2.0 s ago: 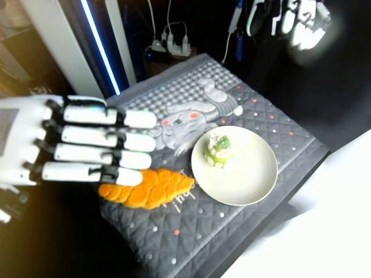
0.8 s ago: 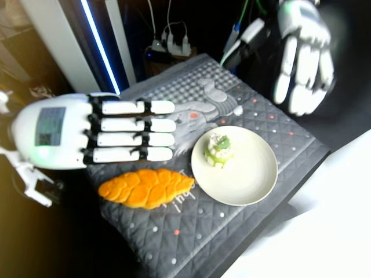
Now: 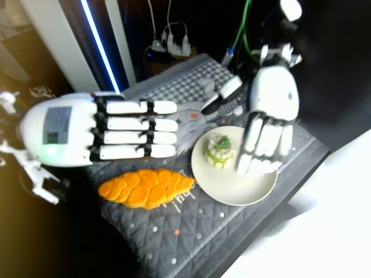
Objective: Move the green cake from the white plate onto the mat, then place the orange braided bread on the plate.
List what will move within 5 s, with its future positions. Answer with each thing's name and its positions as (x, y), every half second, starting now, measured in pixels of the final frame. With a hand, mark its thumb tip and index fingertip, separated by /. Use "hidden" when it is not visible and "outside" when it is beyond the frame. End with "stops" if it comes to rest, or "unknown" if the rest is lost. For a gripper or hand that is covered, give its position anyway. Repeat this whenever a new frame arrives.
green cake: (219, 151) (219, 151) (221, 146) (222, 141) (224, 136) (232, 110) (211, 90) (202, 88) (201, 94) (200, 97) (199, 98)
white plate: (235, 166) (235, 166) (234, 163) (234, 160) stops
left robot hand: (128, 100)/(176, 107) (130, 94)/(179, 107) (131, 95)/(179, 105) (132, 96)/(179, 104) (133, 96)/(179, 103) (133, 96)/(179, 106) (133, 96)/(179, 104) (132, 92)/(180, 103) (131, 90)/(179, 102) (128, 92)/(179, 99) (123, 98)/(179, 99)
right robot hand: (203, 112)/(241, 173) (197, 117)/(224, 177) (201, 120)/(222, 168) (206, 124)/(219, 159) (211, 127)/(217, 151) (220, 101)/(232, 122) (203, 79)/(202, 97) (194, 75)/(193, 94) (193, 80)/(192, 98) (195, 81)/(192, 102) (199, 76)/(197, 101)

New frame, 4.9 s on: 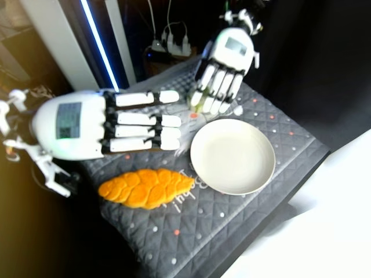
orange braided bread: (146, 188) (146, 188) (146, 188) (146, 188) (146, 188) (146, 188) (145, 187) (143, 185) (139, 173) (150, 151) (176, 136)
left robot hand: (123, 96)/(179, 96) (126, 105)/(181, 112) (131, 124)/(188, 144) (135, 133)/(190, 157) (134, 142)/(187, 172) (139, 158)/(189, 188) (142, 166)/(184, 191) (144, 172)/(177, 190) (140, 162)/(171, 176) (149, 138)/(179, 144) (175, 120)/(203, 120)
right robot hand: (197, 79)/(194, 105) (208, 63)/(210, 87) (210, 52)/(227, 78) (210, 42)/(232, 69) (209, 41)/(237, 68) (209, 43)/(234, 70) (209, 45)/(231, 71) (207, 46)/(229, 73) (207, 52)/(230, 75) (204, 57)/(223, 82) (195, 59)/(210, 86)

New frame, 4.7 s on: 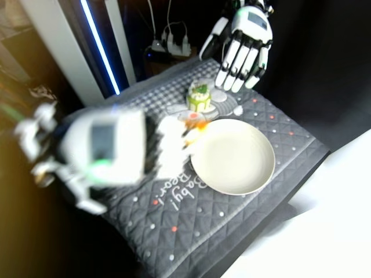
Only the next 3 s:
orange braided bread: (160, 141) (186, 133) (209, 126) (218, 123) (221, 138) (226, 142) (230, 142)
left robot hand: (157, 126)/(185, 127) (187, 115)/(215, 116) (213, 107)/(241, 107) (223, 105)/(252, 108) (233, 98)/(269, 104) (221, 82)/(263, 84) (208, 67)/(252, 66)
right robot hand: (201, 59)/(218, 86) (190, 60)/(204, 86) (181, 60)/(191, 87) (176, 60)/(180, 87) (174, 58)/(176, 85) (180, 52)/(190, 74) (186, 46)/(204, 64)

